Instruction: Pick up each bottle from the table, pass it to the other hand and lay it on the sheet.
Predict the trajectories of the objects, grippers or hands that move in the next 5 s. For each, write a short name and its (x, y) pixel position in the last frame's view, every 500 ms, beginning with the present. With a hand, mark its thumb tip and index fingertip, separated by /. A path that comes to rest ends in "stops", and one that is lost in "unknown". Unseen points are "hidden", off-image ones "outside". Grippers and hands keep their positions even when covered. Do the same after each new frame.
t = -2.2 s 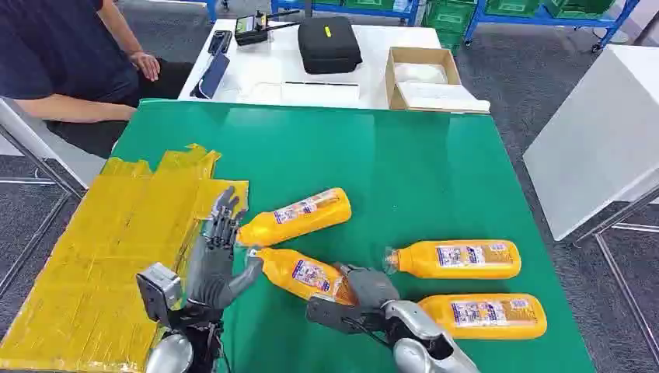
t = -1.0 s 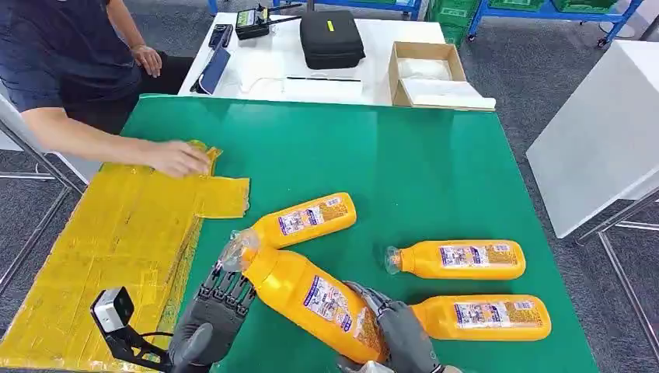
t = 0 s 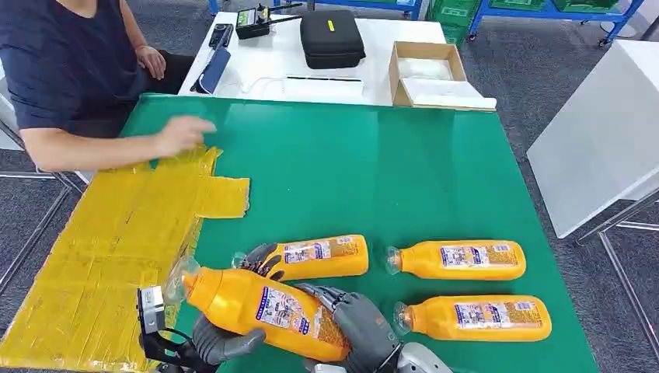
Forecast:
orange bottle with clear cap: (264, 311) (261, 307) (252, 301) (239, 294) (113, 207) (142, 187) (175, 207) (174, 227) (167, 237) (160, 247) (159, 250)
left robot hand: (262, 334)/(274, 245) (259, 326)/(274, 247) (252, 316)/(266, 252) (241, 305)/(252, 261) (155, 213)/(126, 177) (154, 212)/(146, 163) (191, 230)/(204, 191) (184, 243)/(206, 207) (154, 224)/(191, 187) (125, 205)/(177, 167) (103, 187)/(171, 150)
right robot hand: (308, 361)/(295, 285) (304, 358)/(293, 282) (306, 359)/(297, 281) (311, 362)/(306, 281) (349, 337)/(356, 269) (359, 313)/(367, 257) (346, 282)/(352, 234) (322, 267)/(331, 223) (313, 266)/(322, 223) (305, 264)/(312, 223) (304, 269)/(314, 228)
human hand on the left: (204, 138)/(216, 128) (147, 118)/(155, 120) (123, 111)/(130, 118) (122, 112)/(129, 119) (122, 112)/(129, 119) (122, 112)/(129, 119) (122, 112)/(129, 119) (122, 112)/(129, 119) (122, 112)/(129, 119) (122, 112)/(129, 119) (116, 120)/(123, 129)

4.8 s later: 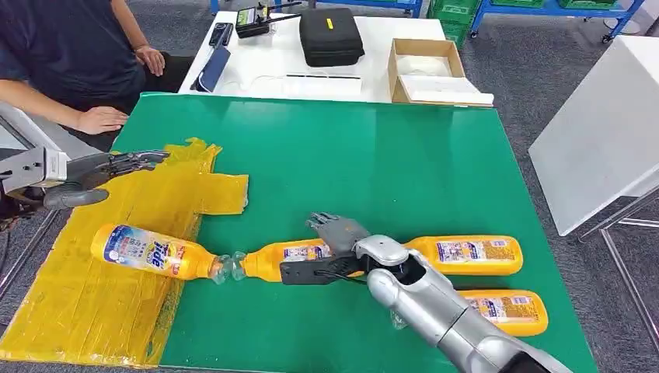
orange bottle with clear cap: (157, 253) (160, 246) (149, 230) (121, 150) (199, 83) (217, 70) stops
orange bottle with clear cap: (305, 263) (301, 264) (299, 275) (296, 268) (296, 249) (306, 235) (308, 237) (299, 239) (257, 276) (251, 276) (242, 269)
left robot hand: (107, 194)/(168, 155) (104, 182)/(178, 143) (127, 189)/(191, 136) (134, 200)/(194, 141) (148, 233)/(183, 173) (170, 251)/(178, 186) (185, 260)/(180, 188) (180, 269)/(180, 190) (178, 277)/(199, 189) (184, 280)/(206, 193) (196, 286)/(215, 193)
right robot hand: (300, 264)/(307, 223) (310, 276)/(321, 235) (318, 282)/(319, 243) (317, 279)/(319, 244) (324, 272)/(325, 236) (336, 289)/(339, 223) (334, 291)/(341, 224) (329, 293)/(331, 226) (298, 297)/(287, 254) (292, 299)/(281, 257) (286, 300)/(275, 251)
human hand on the left: (122, 112)/(129, 119) (116, 144)/(114, 161) (128, 195)/(103, 227) (123, 119)/(117, 143) (200, 101)/(208, 122) (160, 77)/(167, 86) (128, 113)/(123, 123) stops

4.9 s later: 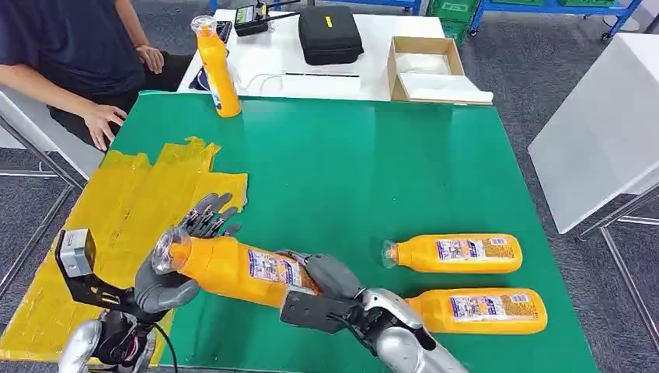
orange bottle with clear cap: (244, 271) (237, 264) (237, 261) (236, 266) (239, 269) (228, 261) (167, 216) (131, 207) (149, 224) (159, 239) (153, 249)
left robot hand: (196, 284)/(215, 195) (197, 286)/(213, 187) (198, 270)/(213, 190) (203, 264)/(211, 219) (210, 263)/(213, 219) (212, 254)/(209, 214) (194, 224)/(190, 195) (183, 251)/(197, 204) (195, 263)/(203, 220) (194, 276)/(206, 228) (145, 269)/(166, 219)
right robot hand: (287, 297)/(276, 252) (280, 308)/(272, 245) (276, 310)/(269, 245) (274, 317)/(270, 251) (277, 326)/(273, 257) (280, 330)/(276, 263) (287, 321)/(284, 268) (304, 334)/(296, 271) (316, 349)/(304, 273) (335, 364)/(323, 275) (374, 369)/(400, 280)
human hand on the left: (127, 113)/(122, 124) (127, 113)/(122, 123) (129, 111)/(124, 122) (129, 111)/(124, 122) (128, 113)/(123, 123) (127, 113)/(122, 124) (127, 113)/(122, 124) (127, 113)/(122, 124) (127, 114)/(122, 124) (127, 117)/(121, 128) (118, 155)/(95, 173)

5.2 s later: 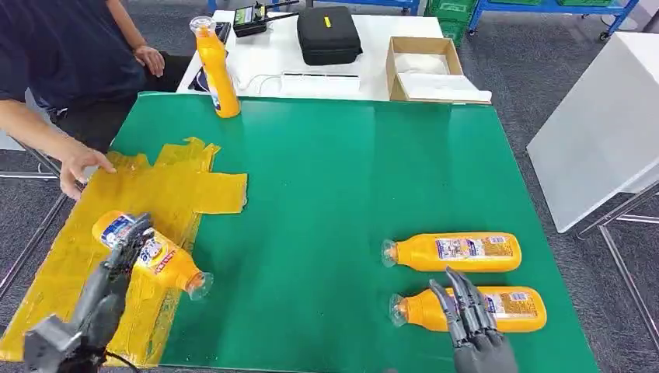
orange bottle with clear cap: (150, 252) (142, 238) (120, 176) (141, 143) (162, 110) (183, 77) stops
orange bottle with clear cap: (474, 313) (474, 313) (474, 313) (474, 313) (474, 313) (474, 313) (474, 313) (474, 313) (474, 313) (474, 313) (490, 339)
left robot hand: (126, 266)/(149, 215) (72, 336)/(100, 239) (74, 341)/(101, 240) (92, 340)/(105, 233) (109, 338)/(110, 226) (127, 337)/(114, 218) (142, 329)/(121, 217) (154, 324)/(133, 214) (162, 317)/(143, 206) (168, 305)/(151, 195) (183, 280)/(171, 171)
right robot hand: (389, 371)/(430, 281) (451, 371)/(476, 316) (498, 371)/(519, 343) (511, 371)/(529, 333) (524, 371)/(540, 323) (537, 371)/(550, 313) (540, 368)/(560, 303) (533, 352)/(556, 292) (510, 323)/(529, 273) (478, 324)/(489, 275) (500, 358)/(503, 319)
human hand on the left: (114, 170)/(84, 192) (122, 202)/(91, 230) (115, 159)/(107, 184) (127, 135)/(124, 157) (139, 112)/(141, 129) (151, 89)/(158, 102) (131, 113)/(127, 125) (127, 117)/(120, 130) stops

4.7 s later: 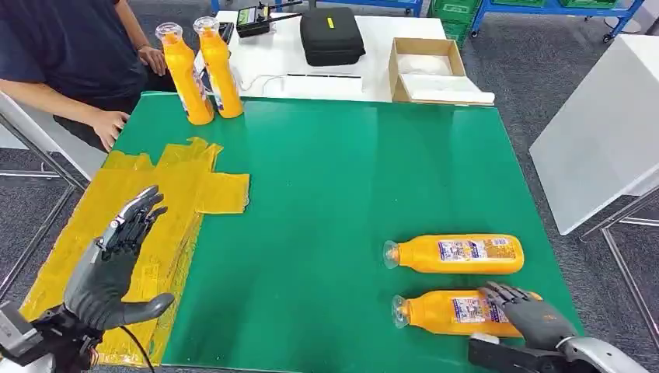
orange bottle with clear cap: (474, 313) (501, 357) (498, 354) (428, 282) (430, 272) (364, 265) (311, 245) (286, 217) (266, 248) (249, 272) (249, 270)
left robot hand: (172, 298)/(158, 186) (191, 269)/(179, 161) (193, 267)/(182, 160) (174, 326)/(159, 217) (166, 335)/(150, 227) (172, 338)/(181, 230) (204, 320)/(215, 221) (236, 307)/(229, 206) (242, 305)/(239, 202) (254, 302)/(250, 195) (272, 299)/(260, 190)
right robot hand: (474, 338)/(480, 289) (517, 371)/(518, 340) (516, 371)/(516, 338) (450, 328)/(449, 267) (444, 317)/(452, 256) (387, 310)/(390, 249) (341, 290)/(338, 230) (315, 267)/(314, 204) (302, 290)/(291, 229) (285, 310)/(272, 250) (270, 314)/(272, 254)

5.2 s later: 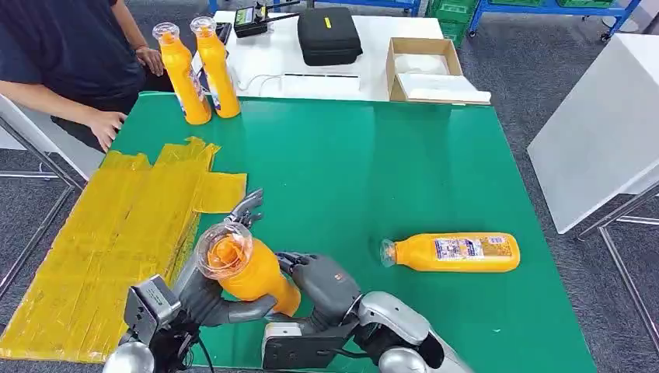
orange bottle with clear cap: (249, 270) (250, 272) (248, 271) (225, 264) (174, 276) (182, 287) (184, 280) (183, 280) (181, 274) (196, 221) (204, 200)
left robot hand: (274, 300)/(262, 191) (276, 302)/(271, 241) (275, 300)/(268, 241) (256, 288)/(242, 237) (205, 303)/(224, 260) (211, 313)/(230, 278) (213, 305)/(236, 266) (214, 301)/(243, 250) (213, 295)/(238, 247) (195, 239)/(139, 180) (159, 241)/(131, 165)
right robot hand: (269, 315)/(273, 254) (267, 319)/(272, 256) (269, 326)/(275, 258) (305, 335)/(301, 251) (375, 314)/(380, 234) (403, 306)/(401, 234) (405, 311)/(406, 240) (412, 318)/(420, 247) (441, 316)/(451, 252) (445, 330)/(461, 271) (451, 332)/(472, 275)
human hand on the left: (127, 117)/(120, 130) (127, 117)/(120, 130) (127, 117)/(120, 130) (127, 117)/(121, 130) (127, 117)/(121, 130) (129, 118)/(123, 130) (132, 119)/(126, 131) (132, 119)/(126, 131) (129, 117)/(123, 130) (127, 116)/(120, 130) (133, 128)/(132, 146)

